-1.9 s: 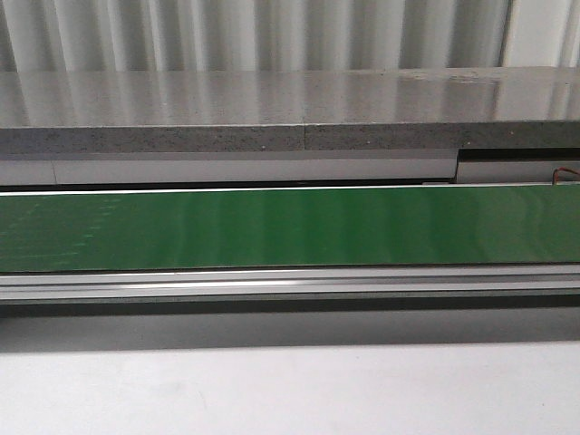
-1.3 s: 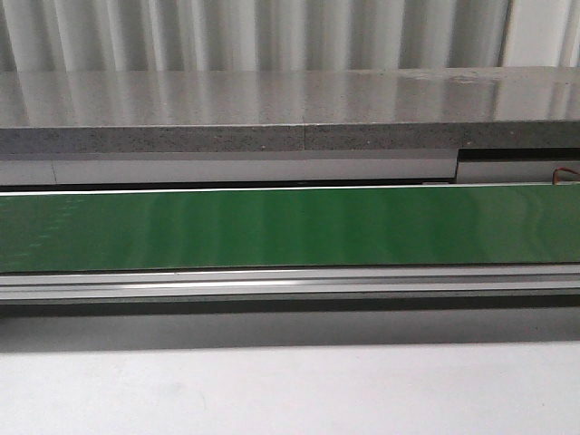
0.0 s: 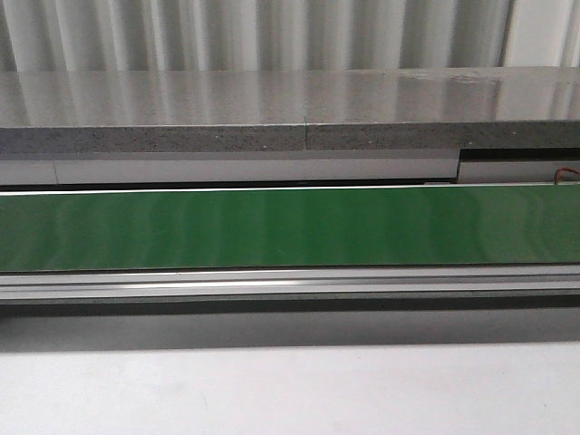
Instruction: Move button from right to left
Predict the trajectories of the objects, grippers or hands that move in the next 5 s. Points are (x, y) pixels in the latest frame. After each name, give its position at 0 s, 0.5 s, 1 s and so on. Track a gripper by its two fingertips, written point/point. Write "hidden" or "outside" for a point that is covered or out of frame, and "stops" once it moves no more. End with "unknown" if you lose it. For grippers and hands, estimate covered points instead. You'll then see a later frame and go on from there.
yellow push button switch: hidden hidden hidden hidden hidden hidden hidden hidden (578, 193) (574, 195) (557, 205)

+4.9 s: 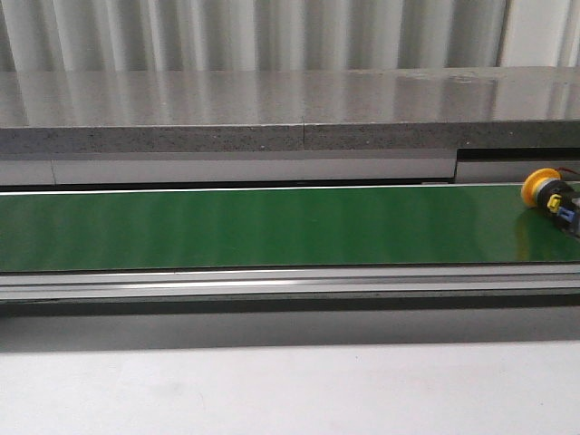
yellow push button switch: (562, 204) (538, 208) (505, 209) (470, 210) (435, 211) (398, 211) (362, 212) (326, 212) (291, 213) (256, 213) (219, 213)
robot's left gripper: outside outside outside outside outside outside outside outside outside outside/(63, 139) (115, 169)/(193, 166)

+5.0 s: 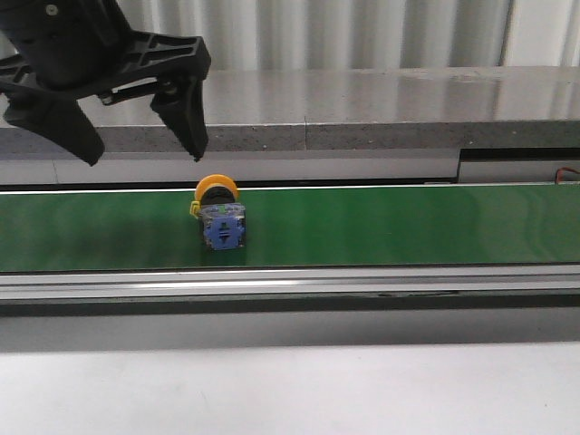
yellow push button switch: (219, 213) (184, 214) (164, 215) (43, 112) hidden hidden hidden hidden hidden hidden hidden
robot's left gripper: (115, 169)/(193, 166) (153, 198)/(229, 199) (161, 240)/(200, 243) (80, 129)/(119, 131) outside outside outside outside outside outside outside

